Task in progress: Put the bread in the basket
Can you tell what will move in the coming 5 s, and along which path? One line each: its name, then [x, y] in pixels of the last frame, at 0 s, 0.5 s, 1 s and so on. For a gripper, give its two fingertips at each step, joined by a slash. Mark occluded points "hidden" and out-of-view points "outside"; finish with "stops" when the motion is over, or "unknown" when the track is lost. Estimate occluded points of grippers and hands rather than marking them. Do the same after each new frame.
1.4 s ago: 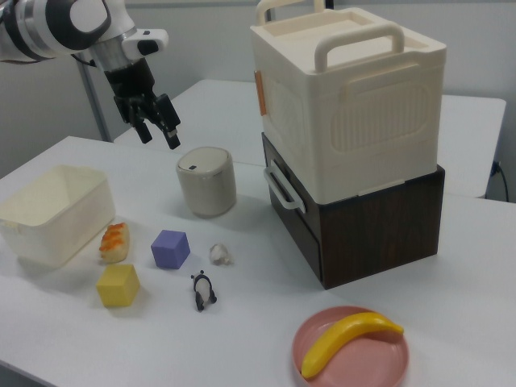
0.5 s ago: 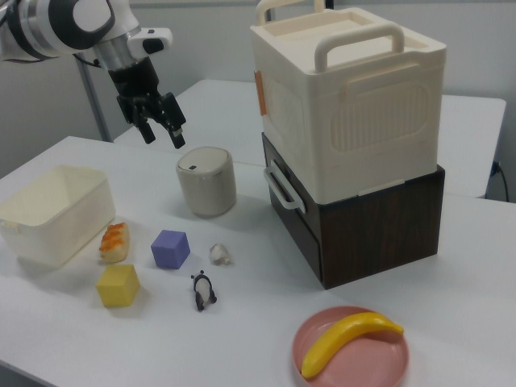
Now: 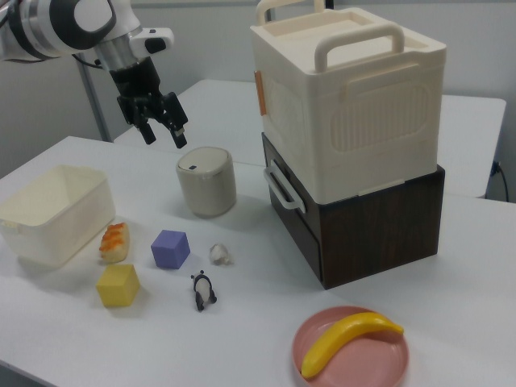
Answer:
cream plastic basket: [56, 215] [56, 215] [56, 215] [56, 215] [56, 215] [56, 215] [56, 215] [57, 215] [63, 205] [59, 205] [56, 205]
gripper: [181, 146]/[153, 143] [181, 147]/[153, 144] [179, 151]/[151, 148] [157, 156]/[127, 156] [107, 174]/[77, 177] [126, 203]/[96, 209] [117, 202]/[84, 211] [112, 219]/[76, 231] [128, 229]/[92, 242] [129, 212]/[94, 225] [127, 207]/[93, 220]

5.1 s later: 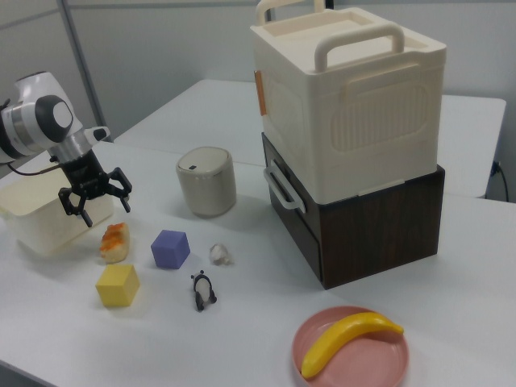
toy bread loaf: [115, 243] [115, 243] [115, 243] [115, 243] [115, 243] [115, 243] [115, 243] [115, 243] [116, 240] [121, 218] [126, 197]
gripper: [128, 212]/[93, 225] [128, 224]/[93, 238] [132, 231]/[96, 245] [137, 235]/[104, 248] [137, 235]/[101, 250] [128, 234]/[92, 249] [125, 224]/[91, 239] [125, 222]/[91, 237] [128, 238]/[94, 251] [118, 244]/[109, 247] [130, 214]/[124, 216]

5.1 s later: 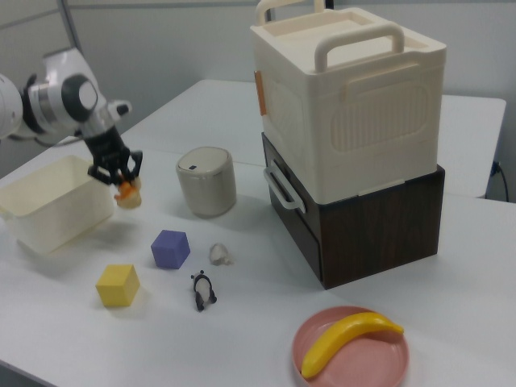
toy bread loaf: [127, 190] [93, 179] [62, 173] [50, 191] [38, 209] [35, 217] stops
gripper: [134, 197]/[129, 198] [118, 166]/[113, 167] [68, 172]/[62, 172] [35, 184]/[30, 185] [48, 179]/[22, 184] [53, 176]/[19, 182] [141, 130]/[110, 137] [201, 155]/[171, 158] [198, 156]/[171, 156] [184, 139]/[159, 138] [176, 126]/[150, 127]

